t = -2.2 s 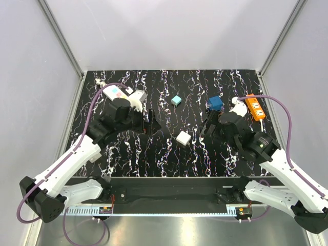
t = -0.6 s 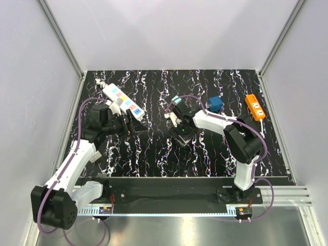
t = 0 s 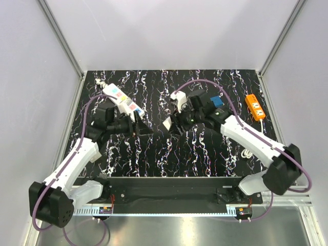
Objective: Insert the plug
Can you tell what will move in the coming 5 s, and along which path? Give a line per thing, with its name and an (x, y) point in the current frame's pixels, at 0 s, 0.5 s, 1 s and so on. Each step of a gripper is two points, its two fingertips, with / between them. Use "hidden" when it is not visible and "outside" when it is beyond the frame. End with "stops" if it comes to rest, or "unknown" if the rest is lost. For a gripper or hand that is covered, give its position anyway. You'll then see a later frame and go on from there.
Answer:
small white charger plug: (169, 124) (162, 134) (161, 133) (157, 123) (143, 93) (135, 100) stops
robot's left gripper: (145, 133)/(153, 132) (152, 133)/(160, 130) (161, 138)/(165, 137) (155, 124)/(160, 125) (133, 92)/(138, 96) (130, 100)/(133, 103) stops
robot's right gripper: (169, 132)/(175, 126) (163, 143)/(167, 137) (162, 145)/(167, 138) (162, 144)/(171, 132) (171, 146)/(181, 134) (164, 148)/(174, 137) stops

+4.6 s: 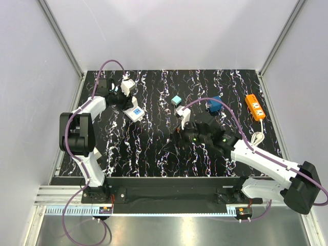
robot's left gripper: (130, 102)/(133, 105) (130, 100)/(133, 103) (131, 101)/(134, 104) (130, 101)/(134, 104) (129, 102)/(132, 106) (127, 103)/(130, 107) (126, 105)/(129, 108) (125, 106)/(128, 109) stops
robot's right gripper: (163, 148)/(172, 137) (164, 147)/(173, 136) (164, 147)/(173, 136) (164, 147)/(173, 136) (164, 148)/(173, 136) (164, 148)/(172, 137) (163, 148)/(172, 137) (150, 110)/(159, 107) (137, 98)/(143, 98) (132, 101)/(137, 102) (131, 102)/(137, 103)

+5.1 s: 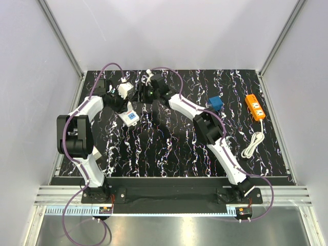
small white charger plug: (128, 107) (128, 107) (128, 107) (128, 107) (127, 108) (125, 108) (122, 108) stops
robot's left gripper: (124, 107)/(127, 110) (124, 107)/(127, 110) (124, 107)/(127, 110) (125, 107)/(128, 110) (122, 109)/(127, 115) (117, 108)/(128, 117) (96, 98)/(113, 102) (108, 92)/(108, 92) (119, 105)/(119, 105) (118, 107)/(118, 107) (115, 111)/(115, 111)
robot's right gripper: (131, 102)/(137, 103) (128, 102)/(135, 103) (127, 105)/(133, 105) (128, 107)/(133, 107) (127, 107)/(131, 107) stops

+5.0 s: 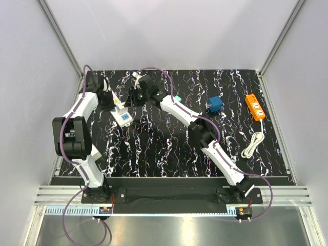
small white charger plug: (121, 108) (120, 108) (120, 108) (120, 108) (123, 106) (126, 103) stops
white cube socket adapter: (92, 153) (92, 153) (92, 153) (92, 153) (92, 153) (92, 153) (92, 153) (93, 152) (102, 148) (128, 126) (149, 109)
robot's left gripper: (115, 110)/(115, 110) (119, 103)/(119, 103) (117, 104)/(117, 104) (102, 106)/(110, 103) (106, 115)/(106, 115) (120, 116)/(121, 116) (84, 130)/(95, 119) (83, 150)/(94, 137) (93, 152)/(101, 143) (121, 130)/(129, 123) (145, 106)/(150, 107)
robot's right gripper: (125, 107)/(128, 107) (125, 107)/(128, 107) (126, 113)/(130, 113) (134, 118)/(143, 116) (147, 118)/(155, 115) (149, 120)/(157, 117) (152, 124)/(160, 122) (152, 125)/(160, 122) (153, 125)/(161, 123) (158, 134)/(169, 130) (166, 131)/(176, 124)

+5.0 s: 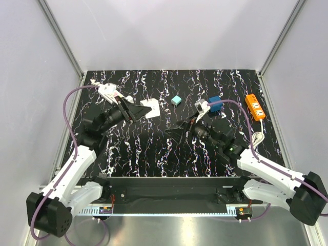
white cube socket adapter: (150, 108) (160, 103) (161, 102) (157, 120) (156, 133) (155, 125) (158, 124) (161, 124) (165, 119) (167, 129) (165, 131)
robot's left gripper: (146, 106)/(151, 107) (159, 99)/(159, 102) (157, 91)/(161, 92) (155, 116)/(158, 130) (154, 127)/(155, 143) (152, 116)/(157, 130) (154, 117)/(160, 131) (157, 118)/(161, 132) (156, 111)/(166, 130) (162, 107)/(162, 125) (164, 117)/(160, 132)
robot's right gripper: (166, 130)/(176, 123) (163, 121)/(175, 109) (167, 109)/(183, 98) (180, 144)/(187, 124) (173, 143)/(181, 129) (154, 112)/(167, 112) (152, 119)/(166, 118) (152, 130)/(165, 128) (160, 125)/(170, 121) (167, 139)/(171, 128) (163, 141)/(164, 127)

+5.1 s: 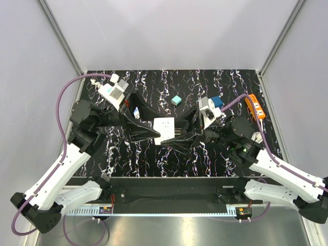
small white charger plug: hidden hidden hidden (128, 101) (128, 101) (128, 101) (130, 103) (138, 112) (150, 117) (156, 113) hidden
white cube socket adapter: (165, 131) (162, 128) (161, 124) (137, 107) (110, 98) (100, 102) (101, 99) (110, 101) (116, 106) stops
white power strip with coloured sockets: (120, 102) (120, 102) (120, 102) (120, 102) (120, 102) (120, 102) (122, 104) (128, 113) (139, 116) (144, 113) (141, 116)
robot's left gripper: (164, 118)/(160, 132) (164, 119)/(161, 132) (164, 120)/(162, 132) (139, 93)/(145, 97) (98, 103)/(107, 97) (94, 103)/(101, 95) (95, 102)/(102, 95) (104, 94)/(115, 92) (116, 108)/(127, 108) (107, 107)/(118, 104) (112, 106)/(122, 103)
robot's right gripper: (162, 141)/(162, 127) (159, 139)/(160, 126) (158, 136)/(160, 124) (151, 126)/(162, 114) (130, 116)/(142, 108) (127, 114)/(138, 106) (128, 117)/(139, 111) (143, 131)/(152, 123) (148, 136)/(157, 128) (150, 127)/(163, 127) (138, 134)/(151, 134)

